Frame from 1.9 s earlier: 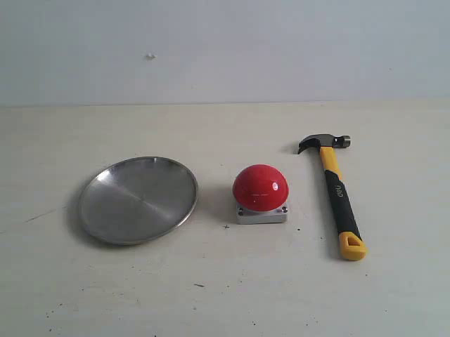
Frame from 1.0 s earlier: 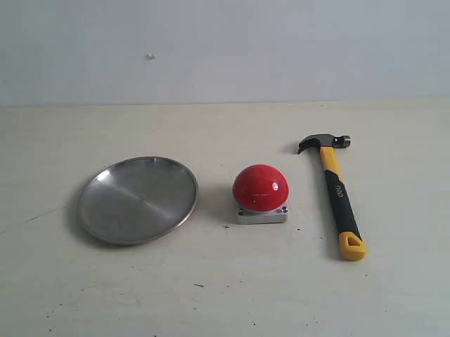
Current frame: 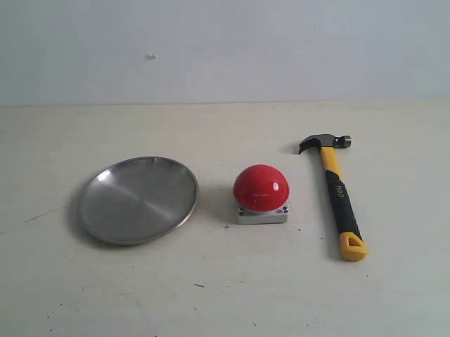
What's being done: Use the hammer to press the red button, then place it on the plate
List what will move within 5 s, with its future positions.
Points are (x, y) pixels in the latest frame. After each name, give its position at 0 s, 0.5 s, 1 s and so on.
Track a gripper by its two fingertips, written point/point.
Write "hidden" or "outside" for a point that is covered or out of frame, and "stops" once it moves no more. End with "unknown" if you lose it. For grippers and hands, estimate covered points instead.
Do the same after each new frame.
black and yellow hammer: (337, 191) (337, 191) (337, 191) (337, 191) (336, 191) (337, 190) (344, 180) (350, 165) (355, 144) (358, 123) (357, 106)
robot's left gripper: outside outside outside outside outside outside outside outside outside (13, 31)/(57, 62) (171, 72)/(191, 117)
robot's right gripper: outside (372, 78)/(373, 78) (349, 172)/(376, 168) (322, 213)/(360, 209) (322, 211)/(352, 209) (327, 210)/(348, 207) (333, 188)/(355, 184) (336, 176)/(358, 171) (343, 160)/(365, 155) (344, 137)/(367, 132) (328, 109)/(351, 105)

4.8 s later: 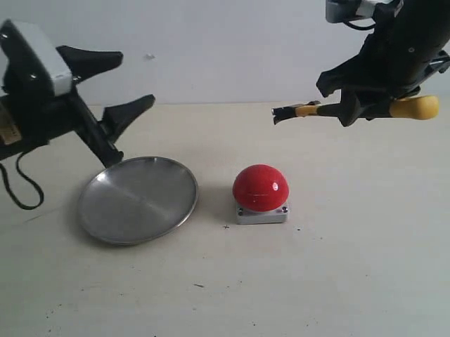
black and yellow hammer: (360, 110) (353, 100) (350, 98) (349, 98) (349, 99) (350, 99) (336, 99) (311, 99) (313, 108) (323, 124) (321, 119)
robot's left gripper: (125, 58)/(154, 99) (231, 74)/(247, 125) (286, 75)/(299, 124) (298, 81)/(309, 121) (293, 91)/(303, 129) (296, 98)/(300, 115) (292, 92)/(295, 106) (277, 67)/(280, 81) (289, 62)/(290, 75) (297, 65)/(296, 77) (295, 62)/(295, 75)
robot's right gripper: (340, 122)/(363, 117) (329, 110)/(352, 106) (323, 110)/(345, 106) (322, 110)/(344, 106) (322, 110)/(344, 106) (324, 113)/(346, 109) (320, 108)/(341, 104) (297, 38)/(337, 36) (302, 51)/(340, 52) (325, 62)/(353, 66) (318, 102)/(336, 106)

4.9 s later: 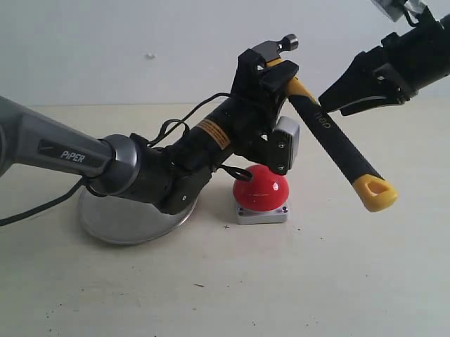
black and yellow hammer: (322, 121) (315, 110) (310, 104) (310, 105) (309, 112) (308, 120) (308, 116) (306, 124) (310, 119) (317, 115) (323, 100)
robot's left gripper: (296, 64)/(295, 76) (277, 43)/(279, 56) (288, 45)/(289, 58) (288, 45)/(289, 58) (289, 45)/(290, 58) (282, 82)/(279, 95) (266, 85)/(264, 99) (260, 101)/(257, 114) (260, 100)/(257, 114) (260, 99)/(257, 112) (262, 81)/(260, 96)
robot's right gripper: (320, 107)/(338, 111) (291, 102)/(308, 105) (286, 106)/(300, 111) (280, 108)/(293, 114) (282, 100)/(300, 108) (343, 33)/(375, 28) (323, 76)/(354, 46) (294, 102)/(319, 64) (298, 105)/(324, 67) (339, 129)/(363, 89) (342, 121)/(369, 82)

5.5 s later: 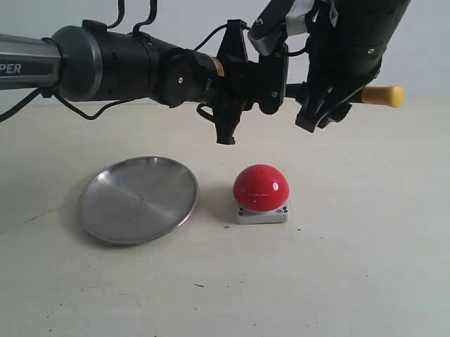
black and yellow hammer: (325, 93) (324, 96) (323, 96) (318, 96) (318, 90) (336, 70) (370, 84) (386, 72) (380, 34) (353, 98) (339, 183)
robot's left gripper: (262, 81)/(260, 96) (261, 82)/(259, 97) (264, 73)/(262, 88) (269, 49)/(268, 88) (269, 30)/(271, 81) (275, 13)/(279, 65) outside/(277, 12) outside (188, 25)/(188, 25) (92, 107)/(93, 107) (6, 171)/(7, 171)
robot's right gripper: (316, 124)/(341, 87) (329, 115)/(340, 95) (329, 116)/(341, 98) (317, 126)/(332, 110) (313, 112)/(330, 98) (338, 93)/(356, 79) (381, 97)/(400, 86) (380, 81)/(400, 78) (392, 52)/(413, 51) (356, 126)/(374, 122) (347, 208)/(366, 200)

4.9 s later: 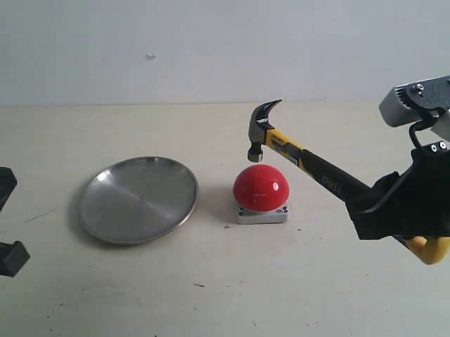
black and yellow hammer: (339, 184) (337, 175) (351, 205) (307, 159) (221, 146) (160, 158) (157, 184) (159, 188) (159, 211) stops
red dome button on grey base: (261, 194) (261, 194) (253, 192) (245, 191) (241, 190) (241, 190) hidden hidden hidden hidden hidden
round steel plate: (138, 200) (138, 200) (138, 200) (138, 200) (138, 200) (138, 200) (138, 200) (141, 194) (129, 183) stops
robot's left gripper: (11, 171)/(12, 171) (24, 193)/(25, 193) stops
robot's right gripper: (346, 210)/(365, 203) (342, 196)/(361, 190) (357, 237)/(376, 230) (356, 130)/(377, 124) (211, 184)/(231, 181) (145, 175)/(165, 181) (138, 196)/(156, 203) (143, 204)/(160, 211) (144, 219)/(166, 226) (147, 216)/(167, 222) (144, 211)/(175, 219)

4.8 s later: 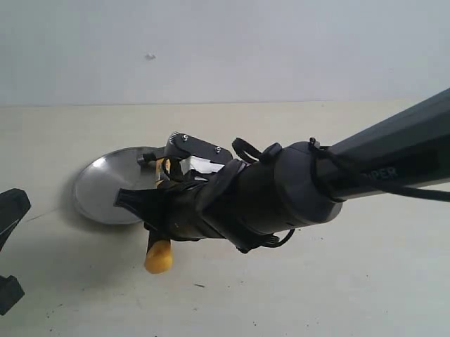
robot's left gripper: (27, 194)/(28, 194) (27, 194)/(27, 194) (27, 194)/(27, 194) (27, 194)/(27, 194) (27, 194)/(27, 194) (27, 194)/(27, 194) (27, 194)/(27, 194) (27, 194)/(27, 194) (27, 194)/(27, 194) outside outside
robot's right gripper: (147, 214)/(169, 221) (139, 106)/(148, 108) (204, 118)/(204, 118) (252, 77)/(253, 77) outside outside outside outside stops

